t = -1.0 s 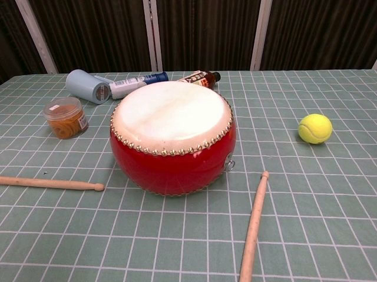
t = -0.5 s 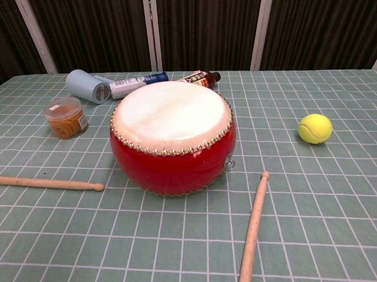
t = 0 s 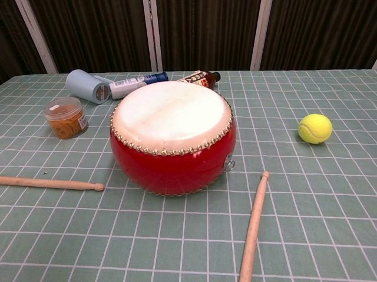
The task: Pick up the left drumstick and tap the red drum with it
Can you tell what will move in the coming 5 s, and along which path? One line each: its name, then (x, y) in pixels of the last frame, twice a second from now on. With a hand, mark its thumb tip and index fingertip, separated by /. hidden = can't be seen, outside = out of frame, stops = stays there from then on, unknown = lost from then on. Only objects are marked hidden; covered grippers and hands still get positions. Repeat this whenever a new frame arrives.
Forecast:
wooden drumstick: (45, 183) (45, 183) (45, 183) (45, 183) (46, 184) (54, 177) (73, 104) (96, 22) (92, 99) (99, 48) (91, 24)
five-fingered robot hand: outside outside outside (9, 183)/(18, 169) (18, 187)/(22, 177) (25, 178)/(28, 170) (38, 100)/(39, 92) (55, 30)/(55, 21) (57, 106)/(58, 95) (58, 62)/(57, 48) (53, 43)/(50, 27)

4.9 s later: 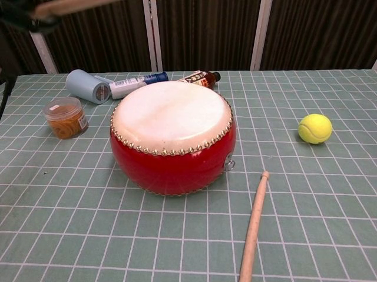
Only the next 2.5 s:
wooden drumstick: (99, 0) (57, 122) (53, 92) (0, 153) (53, 196) (59, 192)
five-fingered robot hand: (60, 21)/(56, 3) (25, 133)/(24, 123) (25, 91)/(24, 79) outside outside outside

